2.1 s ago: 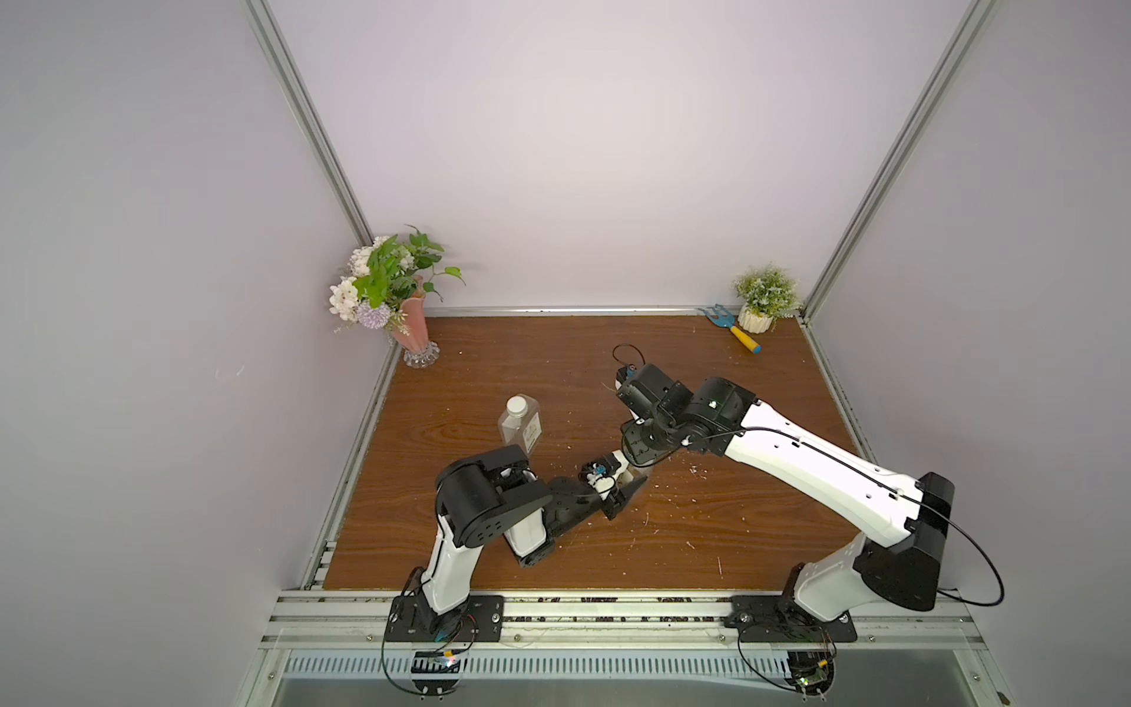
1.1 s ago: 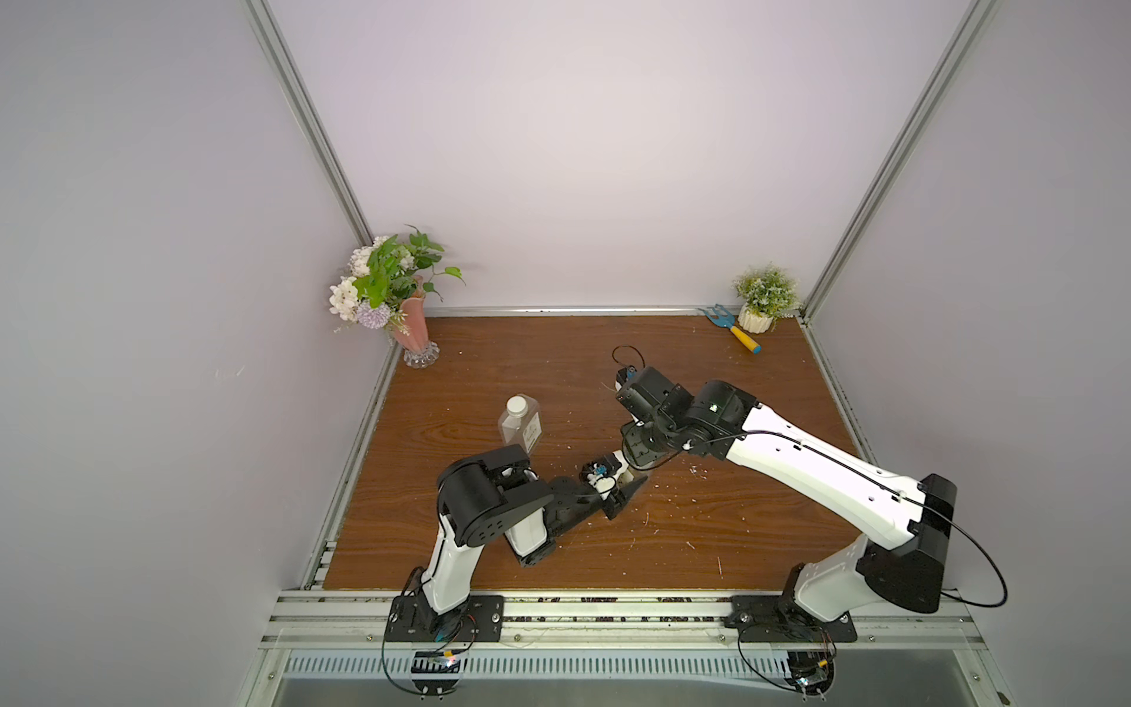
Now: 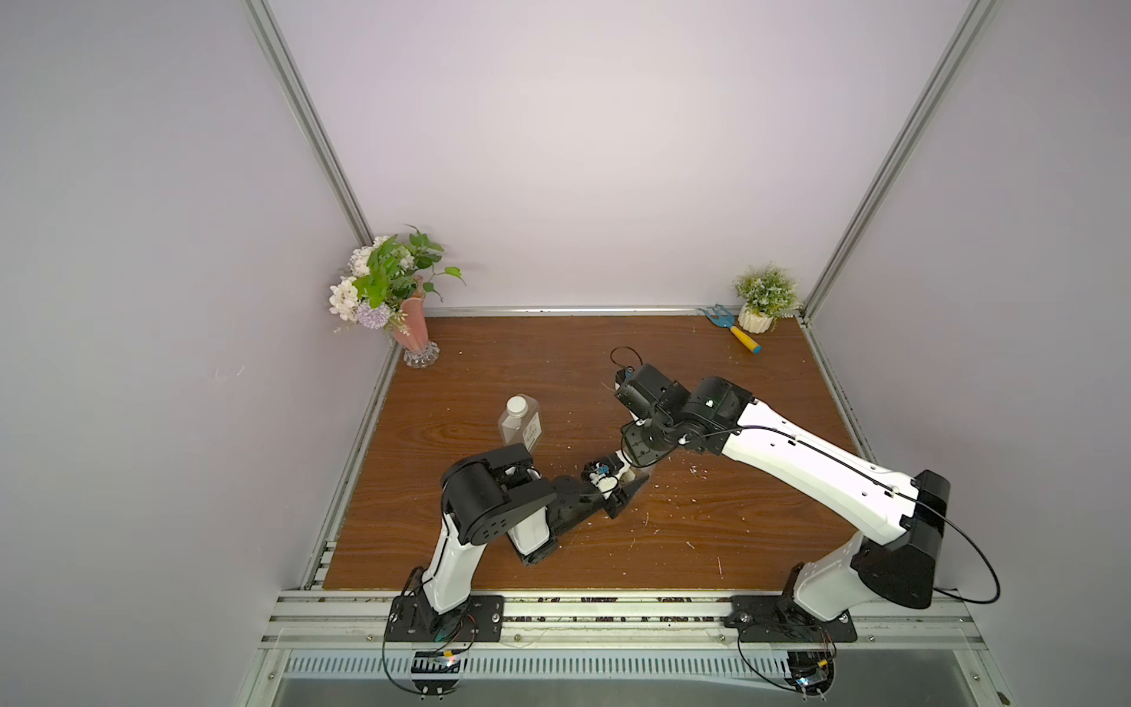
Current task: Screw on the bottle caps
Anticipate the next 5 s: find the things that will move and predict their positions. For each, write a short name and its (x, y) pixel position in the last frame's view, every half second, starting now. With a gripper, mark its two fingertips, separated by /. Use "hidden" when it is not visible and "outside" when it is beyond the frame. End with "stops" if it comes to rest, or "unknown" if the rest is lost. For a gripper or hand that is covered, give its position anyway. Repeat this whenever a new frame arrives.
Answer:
robot's right gripper: (631, 441)/(651, 431) (629, 438)/(655, 425) (627, 429)/(659, 407) (635, 450)/(656, 420) (635, 438)/(652, 407) (634, 441)/(648, 415) (633, 440)/(645, 418) stops

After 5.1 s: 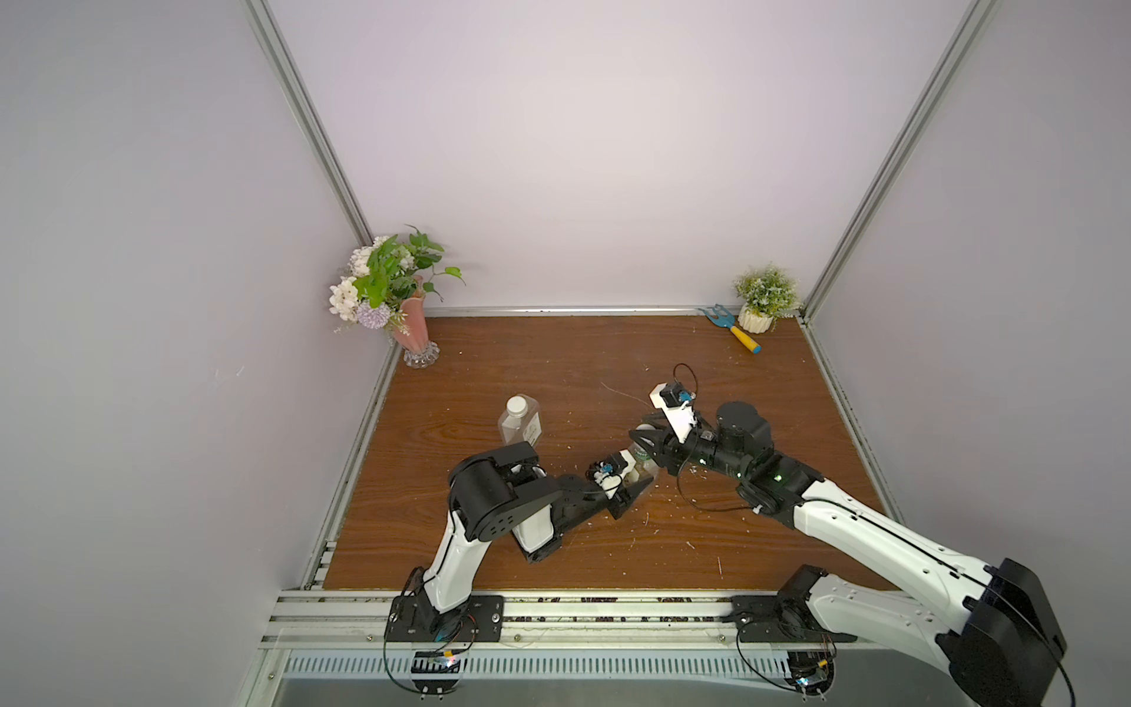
robot's right gripper: (630, 434)/(640, 422) (631, 433)/(645, 424) (630, 431)/(647, 427) (636, 438)/(653, 433) (635, 442)/(651, 434) (639, 441)/(654, 432) (639, 442)/(656, 432) (640, 444)/(657, 432) stops

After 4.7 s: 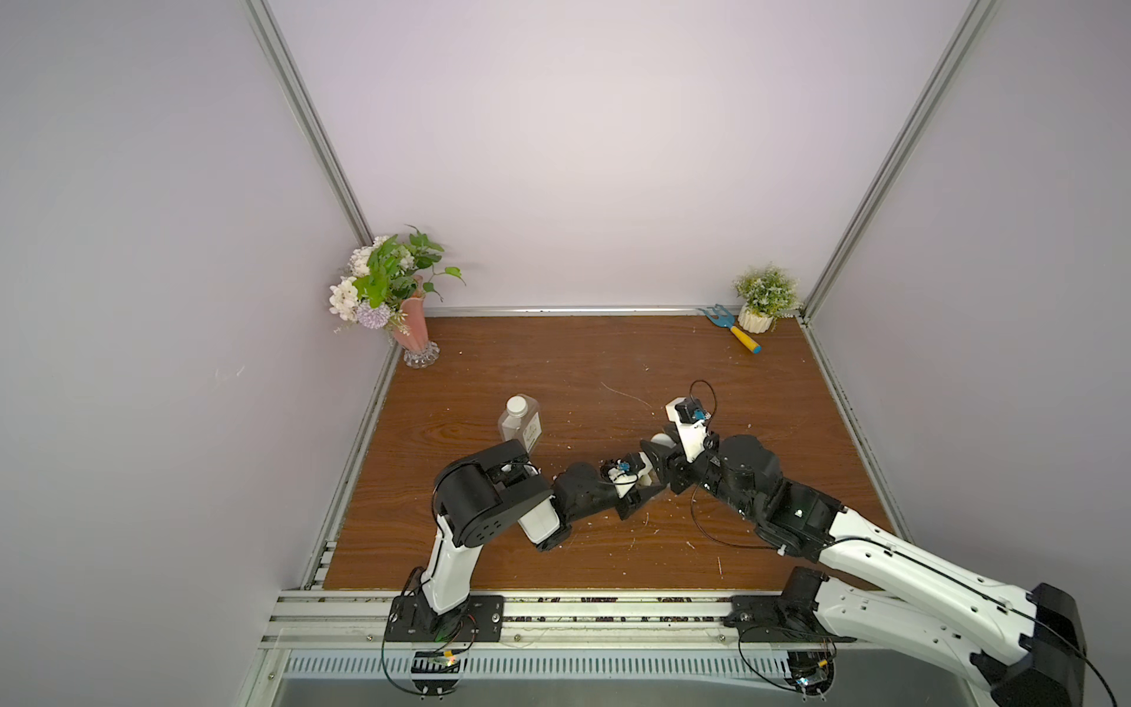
clear bottle with green label: (661, 460) (661, 460) (661, 460) (649, 452) (638, 445) (634, 444) stops
white bottle cap: (661, 442) (664, 444) (716, 547) (737, 589) (737, 589) (737, 589) (737, 589) hidden hidden hidden hidden
robot's left gripper: (654, 468)/(663, 486) (655, 469)/(663, 486) (653, 467)/(662, 484) (640, 458)/(650, 473) (630, 451)/(642, 465) (627, 450)/(638, 464) stops
robot's right gripper: (641, 444)/(662, 429) (644, 441)/(668, 426) (652, 433)/(676, 420) (679, 405)/(712, 401) (696, 479)/(736, 476) (706, 549)/(745, 550) (703, 570)/(751, 585) (711, 573)/(755, 592) (719, 585)/(751, 597) stops

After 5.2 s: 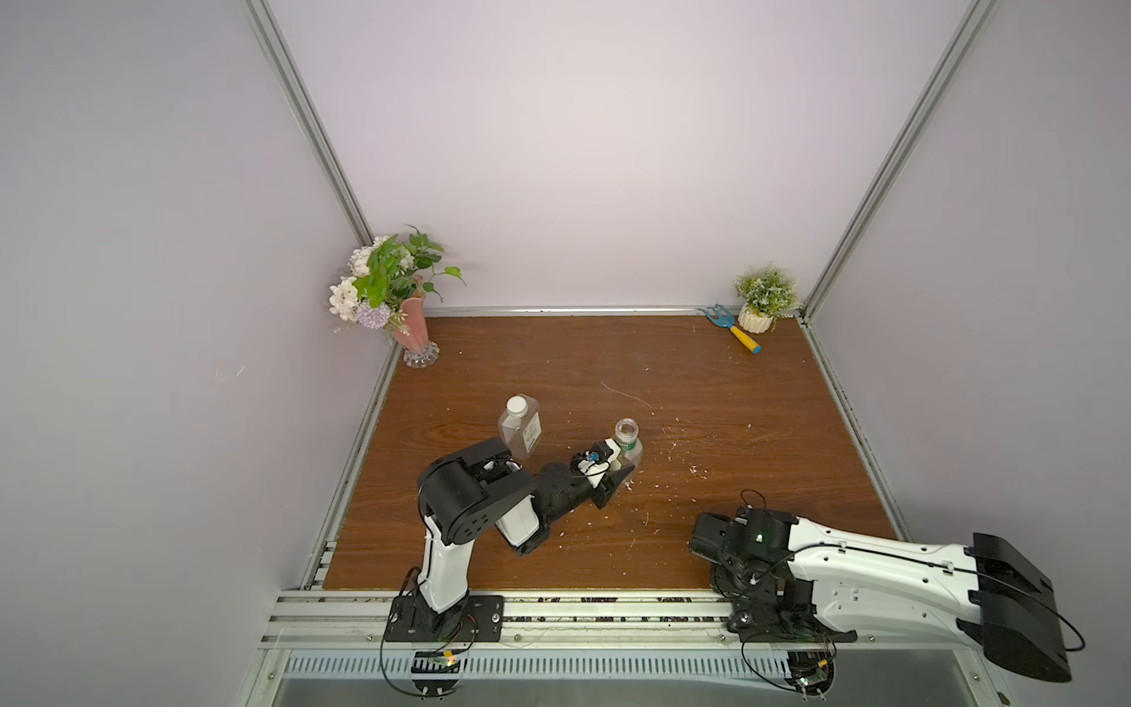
robot's right gripper: (724, 585)/(746, 591) (681, 540)/(701, 542) (675, 523)/(702, 522) (678, 536)/(701, 535) (680, 536)/(703, 536) (679, 529)/(698, 527) (667, 456)/(685, 453) (653, 413)/(672, 408) (643, 424)/(660, 418) (634, 433)/(650, 426) (635, 436)/(651, 428)

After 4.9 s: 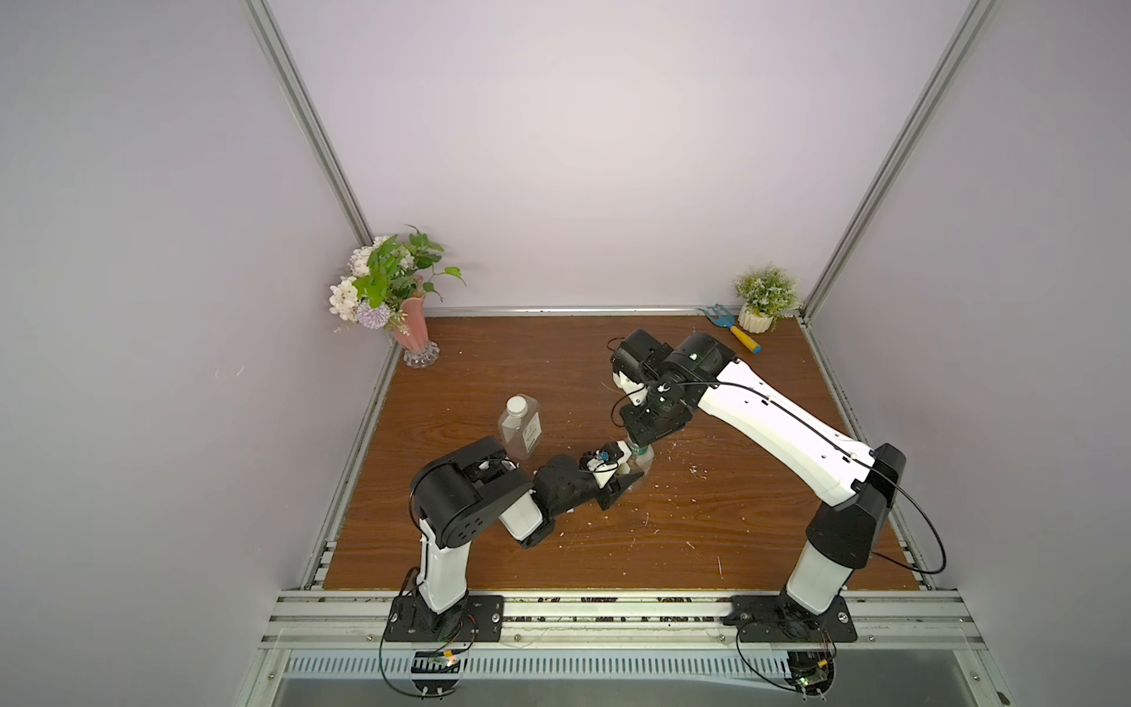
white bottle cap: hidden hidden hidden hidden hidden hidden (661, 456) (675, 551) (680, 555) hidden hidden
robot's right gripper: (635, 435)/(651, 427) (640, 441)/(657, 433) (653, 453)/(670, 444) (654, 453)/(671, 444) (651, 447)/(669, 440) (647, 452)/(671, 442) (639, 442)/(670, 429) (654, 421)/(691, 410) (683, 502)/(723, 489) (667, 565)/(701, 554) (663, 564)/(691, 556)

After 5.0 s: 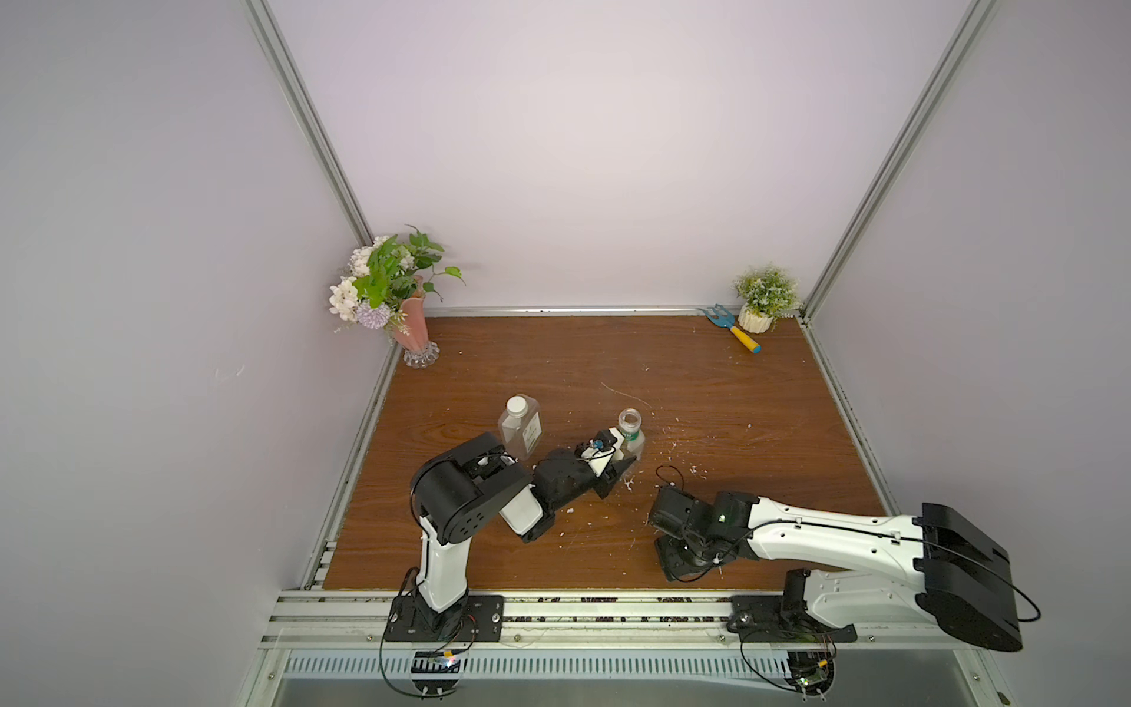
clear bottle with green label: (629, 435) (629, 435) (629, 435) (631, 438) (638, 445) (646, 453) stops
robot's left gripper: (621, 443)/(632, 455) (621, 444)/(632, 457) (622, 444)/(632, 457) (623, 446)/(633, 459) (631, 455)/(640, 469) (638, 463)/(647, 478) stops
robot's right gripper: (663, 564)/(691, 556) (668, 557)/(697, 550) (673, 554)/(695, 548) (676, 547)/(693, 542) (665, 466)/(683, 462) (650, 420)/(668, 414) (647, 426)/(663, 419) (645, 433)/(662, 426) (642, 440)/(658, 432) stops

